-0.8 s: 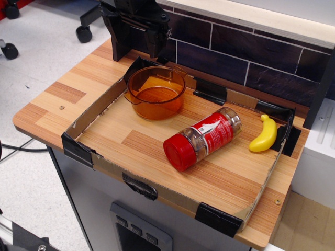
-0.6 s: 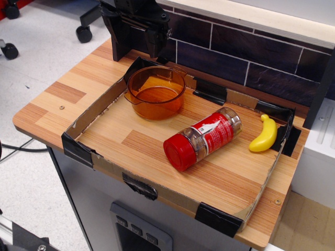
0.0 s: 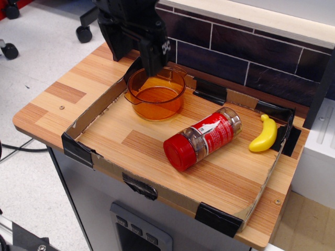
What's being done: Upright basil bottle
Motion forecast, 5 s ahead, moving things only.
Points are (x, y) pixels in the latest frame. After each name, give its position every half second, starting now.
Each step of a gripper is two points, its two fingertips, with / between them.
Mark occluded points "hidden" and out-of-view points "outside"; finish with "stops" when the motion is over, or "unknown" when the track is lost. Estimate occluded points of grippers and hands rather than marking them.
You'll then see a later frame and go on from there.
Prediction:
basil bottle with red cap: (203, 139) (203, 139) (203, 139) (203, 139) (203, 139) (201, 138) (194, 136) (184, 115) (167, 110) (153, 123) (156, 138)
black robot gripper: (118, 60)/(152, 76) (144, 104)/(175, 128) (155, 124)/(185, 150) (154, 136)/(186, 162) (155, 146)/(186, 172) (155, 151)/(185, 178) (149, 142)/(180, 169) (138, 117)/(170, 142) (124, 106)/(159, 134) (115, 116)/(152, 144) (122, 127)/(163, 153)

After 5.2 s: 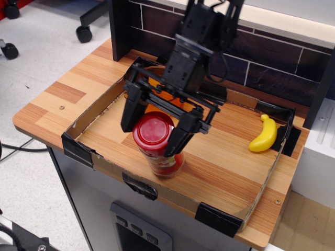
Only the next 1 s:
basil bottle with red cap: (159, 143) (168, 136) (174, 129)
black robot gripper: (126, 131)/(168, 156) (137, 115)/(181, 138) (147, 76)/(194, 96)

